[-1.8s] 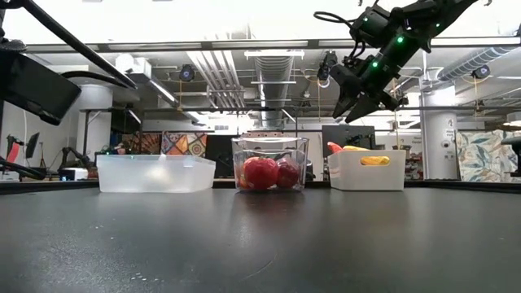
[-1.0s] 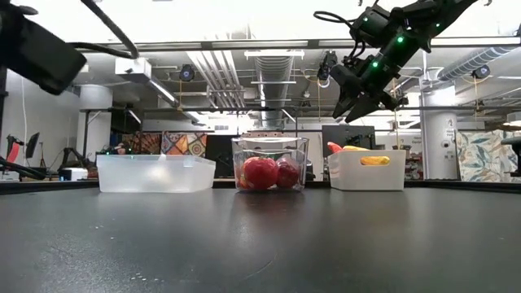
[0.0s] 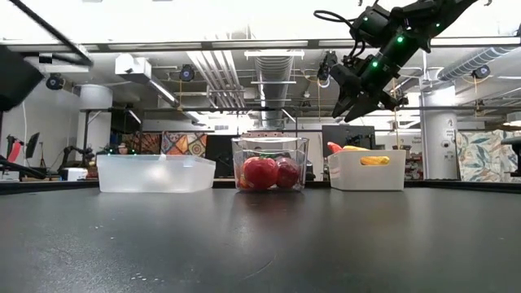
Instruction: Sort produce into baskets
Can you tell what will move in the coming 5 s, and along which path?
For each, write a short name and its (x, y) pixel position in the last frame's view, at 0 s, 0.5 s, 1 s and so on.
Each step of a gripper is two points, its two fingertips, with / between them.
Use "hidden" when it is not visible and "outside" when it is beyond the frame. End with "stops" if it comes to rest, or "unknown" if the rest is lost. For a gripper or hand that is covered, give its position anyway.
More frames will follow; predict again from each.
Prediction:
robot's left gripper: outside (64, 93)/(65, 92) (174, 100)/(175, 99) (162, 144)/(163, 144) (159, 147)/(166, 146) (152, 87)/(156, 80) outside outside outside outside outside
robot's right gripper: (335, 118)/(346, 121) (335, 118)/(346, 122) (335, 117)/(346, 122) (335, 117)/(347, 123) (335, 117)/(346, 123) (331, 111)/(342, 118) (330, 104)/(340, 112) stops

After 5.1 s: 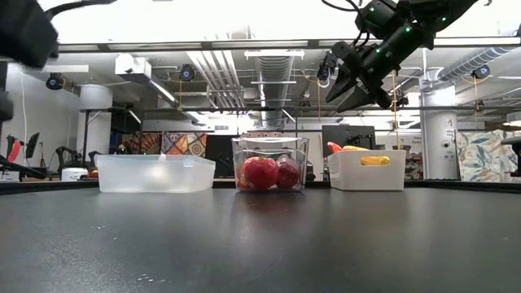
purple sweet potato: hidden (101, 52) (176, 75) (170, 127) (167, 158) hidden hidden hidden hidden hidden hidden
robot's left gripper: outside (91, 69)/(88, 60) (178, 85)/(180, 82) (169, 139)/(172, 138) (167, 153)/(173, 153) (168, 113)/(175, 106) (140, 36)/(144, 16) outside (127, 23)/(117, 2) (142, 77)/(133, 63) (145, 93)/(136, 88)
robot's right gripper: (328, 103)/(337, 111) (327, 101)/(336, 110) (326, 95)/(335, 107) (327, 89)/(336, 102) (327, 90)/(337, 102) (324, 79)/(331, 92) (316, 31)/(320, 48) (333, 15)/(331, 30) (373, 13)/(366, 29) (403, 21)/(393, 37) (403, 30)/(393, 45)

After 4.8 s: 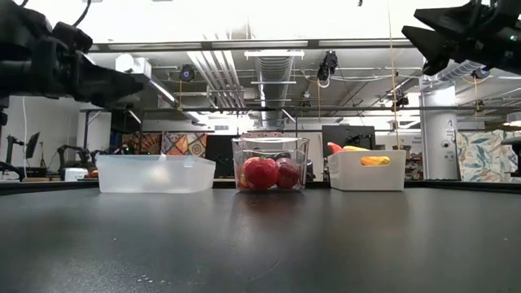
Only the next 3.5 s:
robot's left gripper: (143, 88)/(135, 81) (145, 97)/(137, 91) (146, 99)/(138, 94) stops
robot's right gripper: (403, 30)/(394, 43) (402, 30)/(392, 48) (411, 22)/(399, 40) (406, 88)/(399, 99) (407, 107)/(399, 114) (407, 113)/(399, 120) stops

